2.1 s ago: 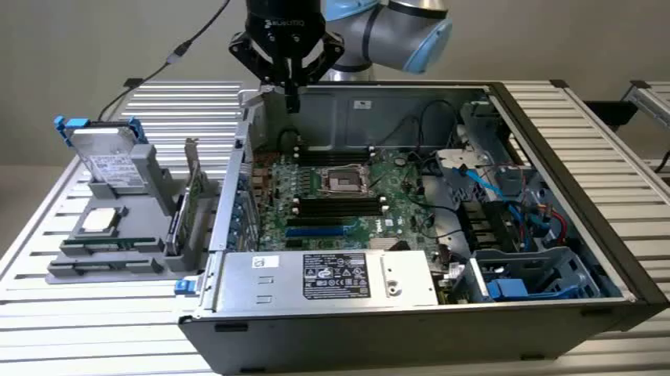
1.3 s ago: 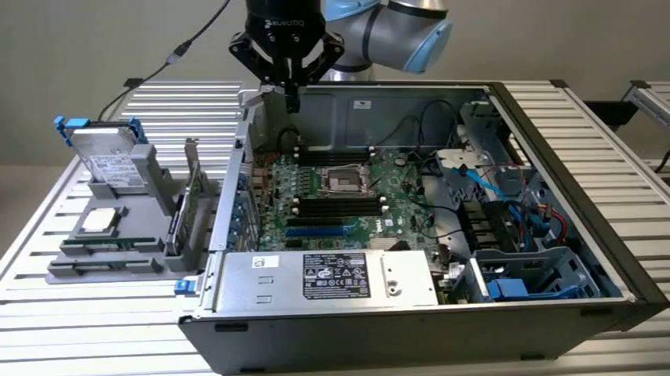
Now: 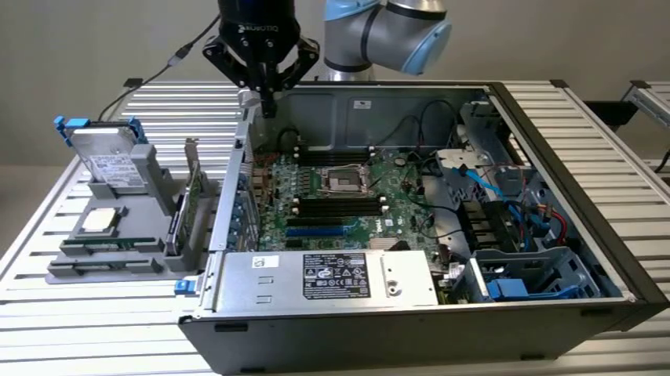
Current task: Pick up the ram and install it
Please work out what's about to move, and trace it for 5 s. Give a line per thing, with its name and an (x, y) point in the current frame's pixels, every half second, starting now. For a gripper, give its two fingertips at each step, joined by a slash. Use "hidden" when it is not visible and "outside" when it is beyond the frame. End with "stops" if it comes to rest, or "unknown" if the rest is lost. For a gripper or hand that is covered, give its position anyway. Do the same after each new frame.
gripper: (269, 112)/(269, 112) (257, 116)/(257, 116) (247, 121)/(247, 121) (234, 125)/(233, 125) (216, 129)/(216, 129) (197, 133)/(197, 133) (178, 139)/(178, 139) (159, 145)/(159, 145) (139, 151)/(139, 151) (119, 157)/(119, 157) (102, 163)/(101, 163)

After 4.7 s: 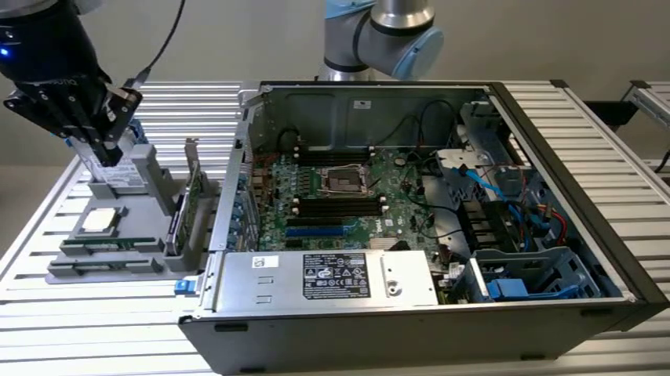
gripper: (112, 159)/(112, 159) (96, 165)/(96, 165) (88, 172)/(88, 172) (81, 179)/(81, 179) (75, 186)/(75, 186) (68, 192)/(68, 192) (63, 198)/(63, 198) stops

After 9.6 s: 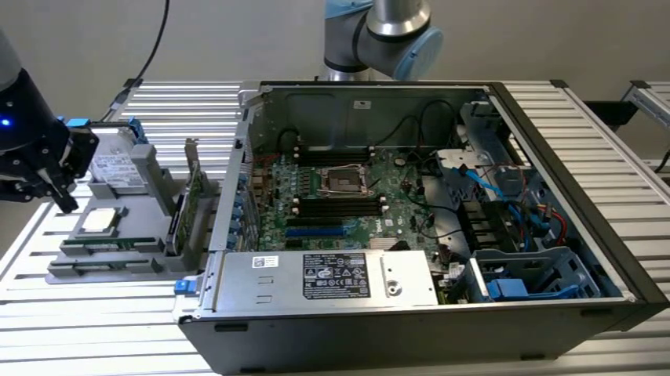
gripper: (67, 205)/(67, 205) (66, 207)/(66, 207) (66, 209)/(66, 209) (66, 211)/(66, 211) (67, 213)/(67, 213) (69, 214)/(69, 215) stops

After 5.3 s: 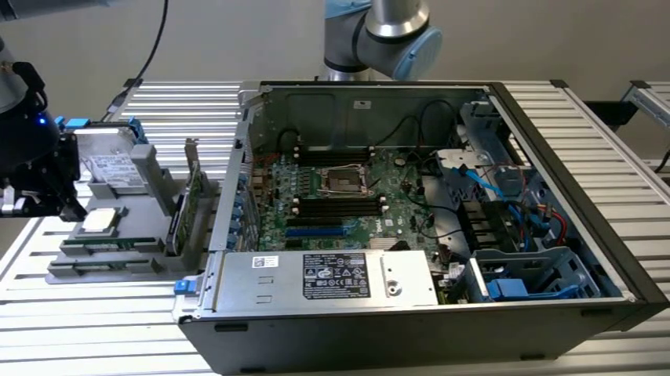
gripper: (74, 216)/(74, 217) (74, 216)/(74, 217) (74, 216)/(74, 217) (77, 210)/(70, 223) (82, 210)/(71, 230) (85, 214)/(75, 234) (89, 218)/(79, 238) (92, 222)/(82, 242) (95, 226)/(86, 246) (97, 230)/(89, 250) (99, 236)/(91, 257)

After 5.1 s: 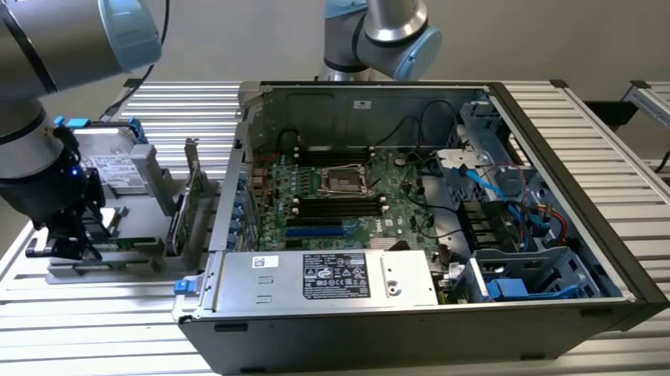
gripper: (100, 237)/(91, 258) (102, 242)/(94, 262) (104, 246)/(96, 266) (108, 250)/(100, 270) (110, 252)/(103, 272) (111, 253)/(104, 273) (112, 254)/(104, 273) (111, 259)/(107, 269) stops

